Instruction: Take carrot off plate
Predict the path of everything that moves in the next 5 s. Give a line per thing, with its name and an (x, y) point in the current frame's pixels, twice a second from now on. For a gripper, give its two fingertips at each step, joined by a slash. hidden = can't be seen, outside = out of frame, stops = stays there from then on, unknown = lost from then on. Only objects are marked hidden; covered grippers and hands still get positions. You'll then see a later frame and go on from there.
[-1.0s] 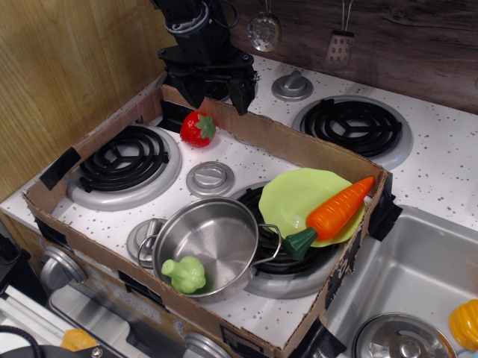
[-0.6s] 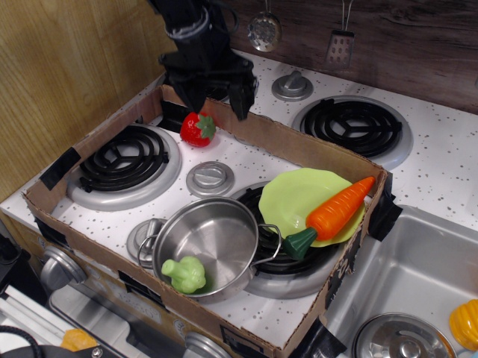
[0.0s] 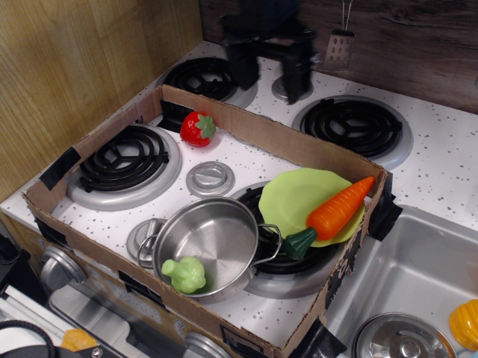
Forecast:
orange toy carrot with green stem: (332, 216) (332, 216) (332, 216) (325, 216) (325, 218) (322, 220) (306, 203) (279, 158) (217, 156) (157, 168) (138, 195)
black robot gripper: (246, 88)/(294, 102) (270, 148)/(326, 163) (274, 180)/(330, 201) (283, 197)/(339, 222) (286, 207)/(342, 232) (290, 220)/(342, 244) (285, 210)/(325, 226) (261, 168)/(302, 178) (202, 163)/(235, 177) (143, 173)/(169, 191) (123, 200)/(148, 219)

